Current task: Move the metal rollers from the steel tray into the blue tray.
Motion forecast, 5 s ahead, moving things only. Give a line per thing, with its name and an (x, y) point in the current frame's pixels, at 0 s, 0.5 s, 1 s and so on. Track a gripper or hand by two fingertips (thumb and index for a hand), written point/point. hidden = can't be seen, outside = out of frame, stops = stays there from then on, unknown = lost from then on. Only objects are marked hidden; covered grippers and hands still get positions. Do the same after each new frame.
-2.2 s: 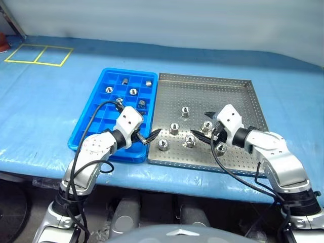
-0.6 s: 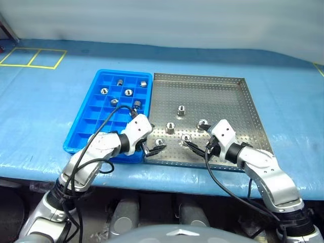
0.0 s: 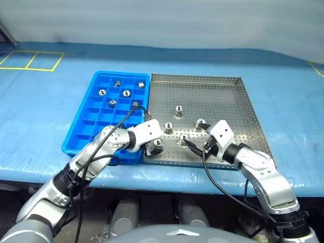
metal roller: (158, 144) (157, 144) (157, 144) (156, 144) (156, 144) (157, 143) (158, 139) (160, 135) (161, 132) (162, 131) (163, 129)
left gripper: (164, 150)/(156, 132) (161, 146)/(156, 135) (159, 143)/(156, 136) (159, 142)/(156, 136) (159, 147)/(157, 137) (158, 148)/(157, 138) (160, 144)/(159, 134) (162, 139)/(161, 129) (164, 136)/(163, 127) (164, 136)/(163, 126) (165, 134)/(164, 124)
right gripper: (183, 139)/(197, 125) (182, 137)/(196, 122) (181, 136)/(196, 121) (180, 135)/(195, 120) (179, 135)/(194, 120) (178, 135)/(194, 120) (178, 135)/(194, 120) (178, 134)/(194, 119) (178, 133)/(193, 118) (178, 133)/(194, 118) (177, 129)/(191, 117)

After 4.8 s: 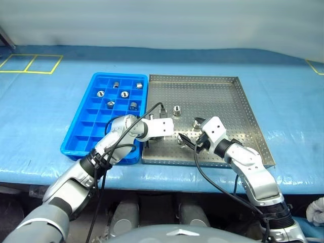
metal roller: (162, 131) (165, 127) (168, 122) (171, 119) (172, 118) (174, 117) (164, 112) (134, 104) (94, 110) (98, 112) (97, 113)
metal roller: hidden hidden hidden (175, 110) (176, 109) (178, 109) (193, 105) (192, 107) (190, 113) (192, 112) (188, 111)
left gripper: (164, 136)/(163, 126) (167, 131)/(165, 122) (170, 127)/(168, 117) (173, 124)/(170, 115) (175, 123)/(172, 114) (177, 121)/(173, 113) (170, 115)/(163, 108) (139, 107)/(131, 101) (100, 110)/(90, 108) (103, 112)/(93, 110) (120, 104)/(98, 96)
right gripper: (178, 133)/(194, 118) (176, 123)/(187, 116) (175, 113)/(181, 113) (174, 106)/(177, 111) (175, 105)/(179, 109) (175, 105)/(181, 106) (185, 102)/(195, 98) (183, 107)/(194, 102) (181, 114)/(191, 108) (184, 113)/(192, 107) (180, 112)/(189, 106)

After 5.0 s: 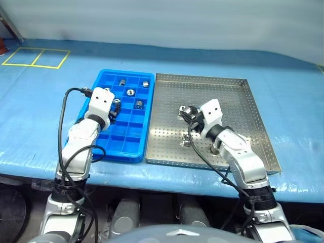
metal roller: (97, 113) (98, 113) (102, 111) (104, 110) (97, 113) (91, 115) (89, 116) (89, 116) (90, 116) (93, 114) (107, 108)
metal roller: (188, 111) (163, 116) (142, 114) hidden hidden hidden (131, 133) (131, 133) (132, 132) (134, 132) (145, 130)
metal roller: (187, 140) (187, 140) hidden hidden hidden (184, 139) (182, 139) (181, 138) (162, 130) (130, 117) (90, 134)
metal roller: (182, 111) (183, 112) (187, 112) (189, 113) (183, 111) (178, 110) (176, 110) (176, 110) (177, 110) (180, 111) hidden
metal roller: hidden (205, 125) (208, 127) (210, 129) (205, 126) (200, 124) (198, 124) (198, 124) hidden hidden (214, 130)
left gripper: (120, 104)/(98, 96) (125, 118)/(104, 108) (109, 121)/(87, 112) (117, 123)/(96, 113) (155, 132)/(138, 118) (185, 140)/(172, 122) (190, 151)/(179, 130) (187, 145)/(179, 133) (167, 135)/(158, 125) (136, 123)/(126, 112) (97, 137)/(85, 130)
right gripper: (180, 112)/(189, 106) (157, 118)/(164, 111) (136, 119)/(143, 111) (137, 129)/(147, 117) (167, 129)/(179, 118) (193, 129)/(208, 118) (196, 130)/(211, 118) (195, 129)/(210, 118) (183, 132)/(196, 120) (166, 137)/(176, 123) (161, 138)/(170, 123)
white-gloved human hand: outside outside outside outside outside outside (298, 175)/(313, 182) (290, 165)/(308, 170) (255, 140)/(265, 141) (199, 102)/(195, 98) (145, 132)/(141, 127)

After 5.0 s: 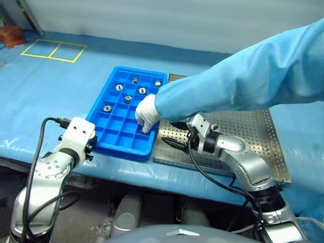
metal roller: (107, 108) (110, 108) (105, 110) (98, 112) (91, 115) (87, 117) (89, 116) (93, 114) (102, 111) hidden (96, 113)
metal roller: (145, 130) (181, 110) (186, 125) (180, 125) (174, 126) (172, 126) (171, 122) (133, 114) (111, 116) hidden hidden
metal roller: (90, 134) (91, 131) (91, 134) (86, 138) (79, 142) (76, 144) (78, 143) hidden hidden hidden (85, 139)
metal roller: hidden hidden hidden hidden (179, 110) (176, 110) (177, 110) (181, 111) (189, 112) (189, 113) (184, 112)
metal roller: (214, 130) (217, 131) (212, 129) (206, 127) (200, 124) (197, 123) (198, 124) hidden (210, 128) (212, 129) hidden
left gripper: (97, 137)/(85, 130) (97, 132)/(86, 127) (126, 131)/(114, 123) (157, 131)/(145, 119) (182, 132)/(170, 116) (179, 129)/(170, 119) (178, 126)/(168, 117) (139, 116)/(129, 109) (123, 119)/(108, 113) (146, 119)/(127, 110) (179, 112)/(163, 99)
right gripper: (161, 138)/(170, 123) (162, 137)/(172, 123) (169, 137)/(180, 124) (178, 136)/(190, 124) (185, 137)/(199, 126) (186, 135)/(200, 125) (182, 133)/(195, 121) (165, 136)/(176, 123) (163, 136)/(174, 122) (168, 135)/(179, 121) (180, 129)/(192, 118)
white-gloved human hand: (145, 132)/(141, 127) (183, 111)/(178, 107) (228, 136)/(228, 137) (272, 150)/(278, 155) (305, 160)/(319, 170) (302, 157)/(317, 166) (303, 158)/(318, 168) (306, 162)/(320, 173) (313, 171)/(322, 180) (306, 162)/(317, 171) (270, 136)/(283, 141)

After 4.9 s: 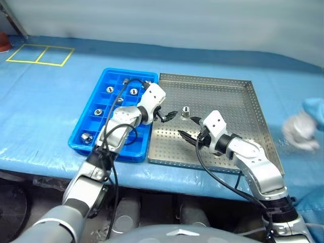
metal roller: (98, 112) (89, 116) (88, 117) (88, 117) (89, 116) (90, 116) (89, 116) (97, 113) (119, 106) (133, 102) (135, 102)
metal roller: hidden (100, 130) (101, 130) (101, 130) (102, 130) (103, 129) (102, 129) (110, 126) (128, 121) (141, 118) (143, 118)
metal roller: (87, 138) (78, 143) (77, 144) (77, 143) (78, 143) (79, 142) (78, 143) hidden (109, 127) (118, 123) (119, 123)
metal roller: (186, 112) (177, 110) (182, 128) (185, 140) (184, 141) (186, 140) (188, 135) (158, 116) (140, 109) (145, 104) (150, 103)
metal roller: hidden (197, 123) hidden (198, 123) (198, 122) (199, 122) (199, 123) (206, 125) (226, 134) (240, 143) (243, 145)
left gripper: (178, 111)/(161, 99) (182, 116)/(168, 102) (182, 118)/(169, 104) (182, 119)/(169, 105) (183, 128)/(169, 111) (176, 136)/(163, 118) (164, 135)/(151, 119) (133, 133)/(112, 122) (117, 135)/(93, 129) (121, 133)/(97, 127) (123, 132)/(100, 125)
right gripper: (177, 130)/(190, 118) (189, 125)/(203, 118) (195, 123)/(206, 116) (193, 121)/(204, 117) (181, 132)/(195, 131) (176, 140)/(189, 134) (178, 135)/(189, 129) (150, 118)/(160, 110) (134, 113)/(143, 104) (138, 108)/(148, 99) (142, 106)/(152, 98)
white-gloved human hand: (289, 141)/(305, 149) (197, 118)/(194, 111) (184, 127)/(180, 122) (232, 108)/(226, 105) (285, 141)/(296, 149) (296, 152)/(312, 163) (296, 152)/(311, 163) (305, 163)/(318, 173) outside outside outside

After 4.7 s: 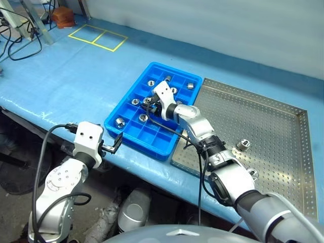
metal roller: (136, 102) (135, 102) (134, 102) (135, 102) (131, 103) (108, 110) (90, 115) (90, 115) (91, 115) (91, 115) (103, 111)
metal roller: (143, 118) (143, 118) (142, 117) (143, 117) (139, 119) (119, 124) (102, 129) (102, 129) (103, 128) (104, 128) (114, 125)
metal roller: (120, 123) (119, 123) (119, 122) (120, 122) (116, 124) (95, 134) (78, 142) (78, 142) (79, 142) (79, 141) (90, 136)
metal roller: (147, 102) (151, 104) (156, 107) (160, 111) (156, 112) (135, 116) (119, 118) (119, 119) (120, 118) (120, 118) hidden
metal roller: (244, 145) (243, 145) (242, 145) (243, 145) hidden hidden (201, 124) (201, 124) (202, 125) (204, 125) (177, 125)
left gripper: (123, 132)/(99, 125) (124, 132)/(101, 125) (125, 133)/(103, 124) (130, 131)/(108, 122) (146, 125)/(126, 114) (162, 124)/(144, 110) (175, 124)/(158, 107) (174, 124)/(158, 107) (172, 123)/(156, 108) (170, 123)/(153, 108) (146, 127)/(126, 115)
right gripper: (140, 105)/(150, 97) (144, 107)/(154, 99) (147, 108)/(158, 101) (153, 107)/(166, 98) (179, 104)/(194, 94) (198, 115)/(210, 107) (212, 123)/(221, 117) (205, 118)/(216, 113) (196, 121)/(207, 115) (196, 122)/(207, 116) (171, 125)/(180, 117)

